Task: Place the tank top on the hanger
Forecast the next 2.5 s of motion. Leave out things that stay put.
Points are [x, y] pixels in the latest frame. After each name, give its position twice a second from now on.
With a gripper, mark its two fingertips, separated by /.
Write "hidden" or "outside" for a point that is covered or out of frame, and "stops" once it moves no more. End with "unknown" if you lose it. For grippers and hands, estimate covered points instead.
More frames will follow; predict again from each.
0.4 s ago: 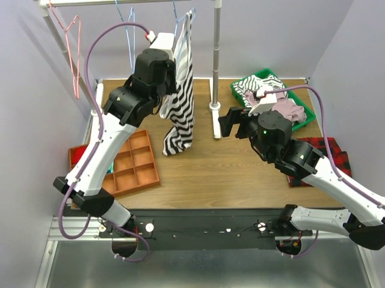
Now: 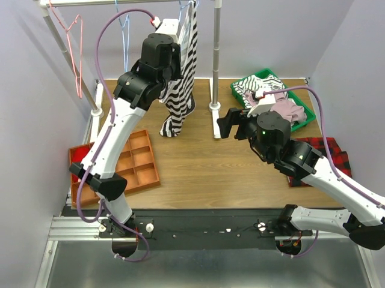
black-and-white striped tank top: [180, 75] [184, 83] [186, 88] stops
light blue wire hanger: [183, 33] [188, 43] [190, 50] stops
robot's left gripper: [176, 64]/[176, 64] [178, 68]/[178, 68] [178, 73]/[181, 74] [162, 71]/[185, 73] [191, 106]/[213, 115] [193, 160]/[211, 167]
robot's right gripper: [219, 119]/[241, 116] [217, 123]/[239, 120] [218, 125]/[240, 122] [218, 126]/[240, 124] [224, 131]/[245, 133] [230, 157]/[250, 160]

